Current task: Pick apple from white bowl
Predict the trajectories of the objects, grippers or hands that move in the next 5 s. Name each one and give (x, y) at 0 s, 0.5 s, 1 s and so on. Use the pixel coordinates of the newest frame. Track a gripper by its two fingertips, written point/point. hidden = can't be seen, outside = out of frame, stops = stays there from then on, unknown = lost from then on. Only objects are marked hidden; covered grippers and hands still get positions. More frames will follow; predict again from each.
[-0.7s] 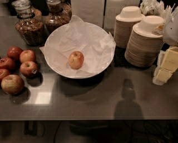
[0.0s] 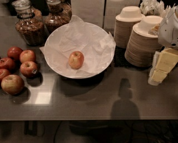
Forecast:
robot gripper with yellow fingers: (153, 84)/(150, 32) (136, 82)/(132, 30) (119, 80)/(115, 28) (108, 78)/(103, 26) (104, 76)/(101, 23) (85, 71)/(83, 24) (76, 69)/(76, 27) (74, 69)/(75, 31) (74, 70)/(76, 33) (74, 70)/(76, 35) (76, 71)/(77, 37)

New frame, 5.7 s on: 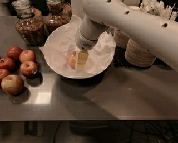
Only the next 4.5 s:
red-yellow apple: (76, 60) (76, 60) (76, 60) (76, 59) (77, 58) (77, 58) (77, 57) (78, 50) (78, 41) (79, 34)
white paper liner: (79, 49) (79, 49) (79, 49) (77, 49) (76, 48) (77, 49) (80, 51) (80, 47) (81, 41) (81, 35)
robot gripper with yellow fingers: (79, 71)/(80, 39) (79, 71)/(79, 41) (79, 70)/(79, 44) (76, 69)/(77, 48) (75, 68)/(76, 51) (75, 67)/(76, 50) (77, 65)/(77, 49) (79, 58)/(77, 43) (81, 49)/(77, 35) (81, 42)/(78, 28)

